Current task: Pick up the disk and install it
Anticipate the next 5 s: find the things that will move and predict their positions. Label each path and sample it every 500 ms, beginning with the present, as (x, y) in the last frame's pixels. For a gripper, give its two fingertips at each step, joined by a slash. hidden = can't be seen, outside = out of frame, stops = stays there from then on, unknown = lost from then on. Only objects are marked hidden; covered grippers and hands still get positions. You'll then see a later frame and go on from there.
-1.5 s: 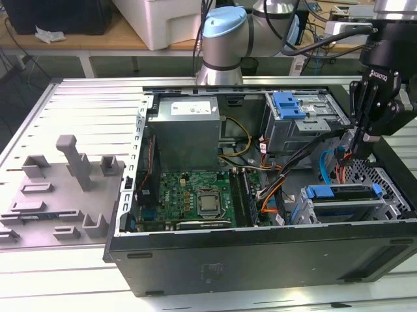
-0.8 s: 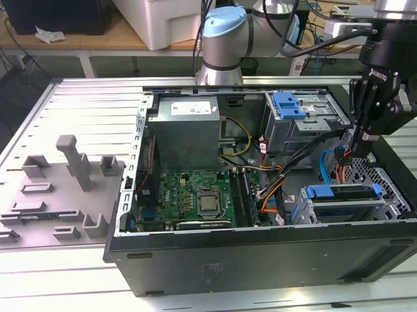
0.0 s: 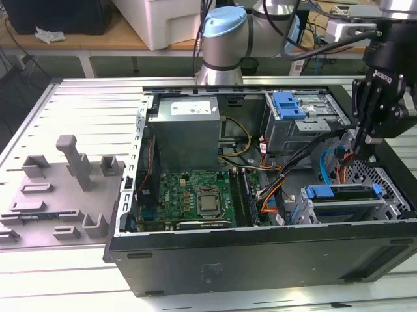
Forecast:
black SATA power connector: (356, 157) (356, 161) (356, 165) (356, 166) (356, 167) (355, 167) (355, 168) (356, 169) stops
gripper: (362, 150)/(364, 153) (362, 156)/(364, 158) (361, 161)/(364, 164) (361, 163)/(363, 166) (360, 163)/(363, 166) (360, 163)/(363, 166) (360, 164)/(362, 167) (361, 165)/(363, 169) stops

